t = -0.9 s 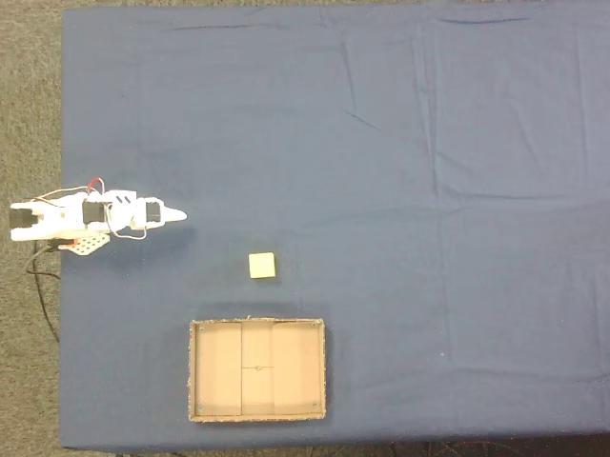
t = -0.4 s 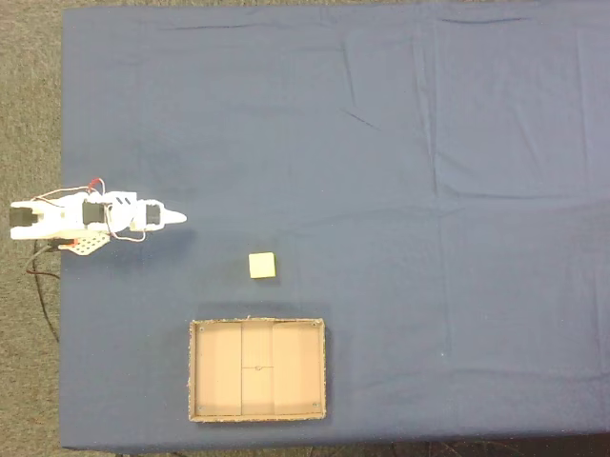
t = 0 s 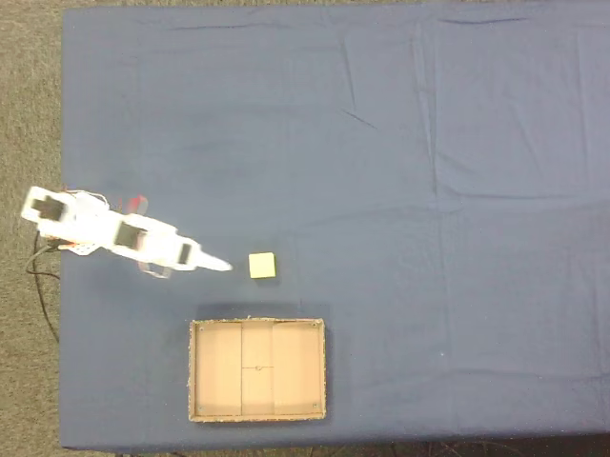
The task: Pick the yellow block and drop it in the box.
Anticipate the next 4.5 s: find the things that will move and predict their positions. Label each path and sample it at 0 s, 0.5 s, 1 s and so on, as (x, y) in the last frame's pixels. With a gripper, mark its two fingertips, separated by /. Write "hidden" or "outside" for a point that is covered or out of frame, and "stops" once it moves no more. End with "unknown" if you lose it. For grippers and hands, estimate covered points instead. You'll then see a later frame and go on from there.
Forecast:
yellow block: (262, 266) (262, 266) (263, 267) (233, 314) (247, 355) (255, 372) stops
gripper: (207, 264)/(226, 265) (238, 275)/(274, 270) (251, 267)/(269, 263) (229, 313)/(244, 316) (237, 371)/(252, 375) (229, 350)/(254, 359) (183, 204)/(183, 204) (186, 213)/(186, 213) stops

